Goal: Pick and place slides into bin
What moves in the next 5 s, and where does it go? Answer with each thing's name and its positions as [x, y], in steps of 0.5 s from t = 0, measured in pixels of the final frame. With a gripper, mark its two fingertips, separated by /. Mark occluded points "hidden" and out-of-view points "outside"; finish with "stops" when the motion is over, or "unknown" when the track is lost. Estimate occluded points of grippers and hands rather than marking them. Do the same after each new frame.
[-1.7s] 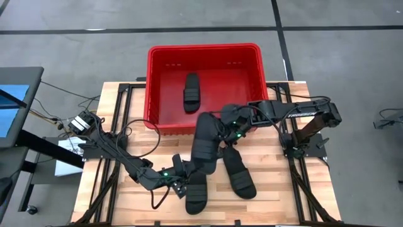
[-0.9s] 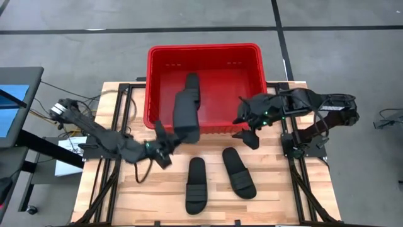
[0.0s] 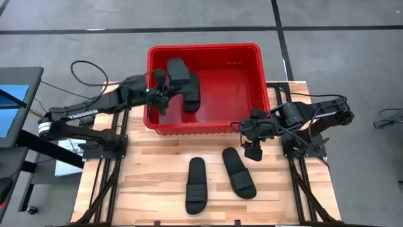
black slide sandal: [179, 76] [178, 77] [177, 78] [176, 80] [175, 82] [174, 83] [174, 83] [174, 82] [172, 82] [172, 86] [174, 91]
robot's left gripper: [181, 89]/[181, 91] [181, 87]/[180, 88] [179, 86]/[178, 87] [179, 88]/[179, 89] [178, 89]/[178, 90] [178, 90]/[177, 92] [177, 91]/[177, 93] [179, 88]/[178, 91] [177, 85]/[177, 88] stops

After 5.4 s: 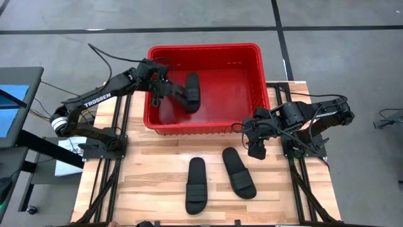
black slide sandal: [176, 96] [175, 99] [175, 102] stops
robot's left gripper: [173, 84]/[171, 90] [167, 81]/[166, 88] [161, 66]/[163, 73] [135, 64]/[138, 72] [130, 70]/[133, 78] [130, 71]/[134, 79] [139, 74]/[142, 81] [141, 77]/[143, 85] [127, 92]/[129, 100] [131, 101]/[131, 108] [134, 99]/[134, 106]
robot's right gripper: [247, 144]/[249, 131] [247, 144]/[249, 131] [241, 133]/[244, 119] [235, 122]/[239, 109] [223, 117]/[229, 104] [216, 120]/[220, 106] [225, 123]/[227, 110] [227, 132]/[229, 118] [238, 134]/[243, 121] [236, 150]/[239, 138] [231, 169]/[232, 156]

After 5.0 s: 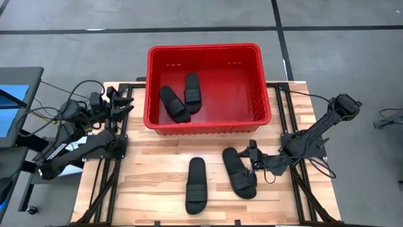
black slide sandal: [239, 173] [239, 173] [239, 173] [239, 173] [240, 174] [241, 175] [241, 177] [235, 165] [225, 116] [215, 77] [213, 82]
robot's right gripper: [231, 169]/[232, 156] [229, 162]/[232, 151] [235, 155]/[240, 146] [235, 157]/[240, 148] [231, 156]/[235, 150] [234, 156]/[234, 156] [233, 156]/[233, 156] [227, 149]/[227, 149] [231, 79]/[231, 79] [217, 54]/[218, 54] [217, 62]/[217, 62]

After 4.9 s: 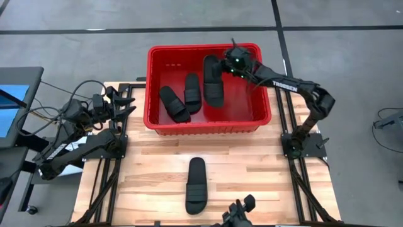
black slide sandal: [213, 81] [215, 86] [217, 88] [217, 90] [219, 93] [221, 97] [222, 100] [221, 100] [220, 100] stops
robot's right gripper: [216, 60]/[216, 60] [217, 66]/[217, 66] [218, 67]/[218, 67] [219, 69]/[219, 69] [220, 71]/[220, 71] [222, 77]/[222, 77] [222, 79]/[222, 79] stops

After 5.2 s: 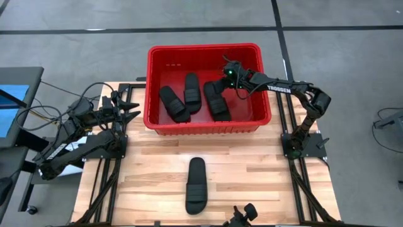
robot's left gripper: [140, 105]/[141, 112] [140, 105]/[141, 111] [140, 105]/[141, 111] [140, 104]/[141, 111] [140, 105]/[141, 111] [141, 112]/[142, 117] stops
robot's right gripper: [219, 81]/[222, 79] [217, 78]/[220, 76] [213, 66]/[216, 63] [212, 103]/[212, 98] [199, 152]/[198, 147] [196, 155]/[196, 150] [198, 161]/[197, 157] [196, 166]/[196, 162] [197, 159]/[197, 155] [198, 162]/[197, 158] [198, 164]/[198, 160]

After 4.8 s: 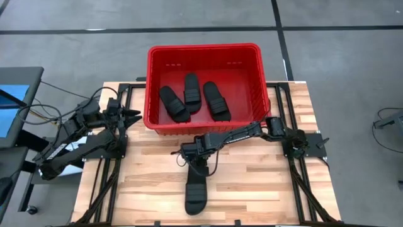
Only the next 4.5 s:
black slide sandal: [196, 187] [196, 187] [200, 188] [205, 175] [208, 151] [216, 121] [232, 85] [240, 71] [240, 79] [241, 91]
robot's right gripper: [198, 163]/[198, 159] [199, 162]/[199, 161] [201, 161]/[201, 161] [204, 153]/[204, 153] [211, 134]/[211, 134] [229, 98]/[229, 98] [251, 60]/[251, 60] [251, 50]/[251, 50] [246, 56]/[246, 56] [244, 67]/[244, 67]

